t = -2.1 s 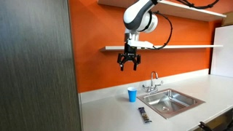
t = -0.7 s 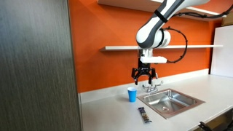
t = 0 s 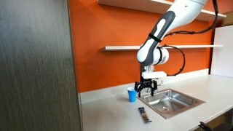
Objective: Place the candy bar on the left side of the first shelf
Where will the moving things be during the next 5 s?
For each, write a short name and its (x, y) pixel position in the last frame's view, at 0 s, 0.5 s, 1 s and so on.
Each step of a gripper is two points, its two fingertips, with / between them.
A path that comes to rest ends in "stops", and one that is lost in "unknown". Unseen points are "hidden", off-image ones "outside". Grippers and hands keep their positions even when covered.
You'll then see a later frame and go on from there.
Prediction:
gripper: (151, 96)/(140, 97) (150, 101)/(139, 103) (148, 107)/(137, 109) (149, 110)/(138, 112) (150, 112)/(139, 114) (150, 113)/(140, 115) (151, 114)/(140, 115) (151, 114)/(140, 116) (148, 116)/(144, 117) (148, 116)/(144, 116) (146, 111)/(142, 112)

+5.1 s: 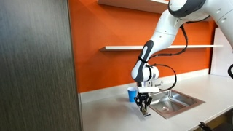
dark wrapped candy bar: (143, 110) (141, 103) (139, 94) (138, 80) (137, 61) (135, 43) (133, 37) (130, 37) (127, 40) (126, 43) (125, 43)
gripper: (145, 110)/(141, 111) (143, 104)/(138, 104) (142, 96)/(138, 96) (141, 82)/(136, 82) (140, 62)/(136, 63) (138, 44)/(134, 44) (136, 36)/(132, 37) (133, 38)/(129, 38) (130, 42)/(127, 42) (129, 45)/(126, 45) (128, 45)/(125, 45)

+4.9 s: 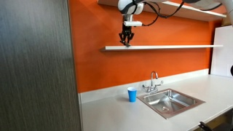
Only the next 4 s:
gripper: (128, 45)/(125, 45) (127, 46)/(124, 46) (128, 46)/(122, 46) (129, 42)/(120, 43) (129, 38)/(120, 39) (132, 36)/(122, 37) (142, 44)/(130, 46) (152, 62)/(140, 64) (161, 75)/(151, 77)

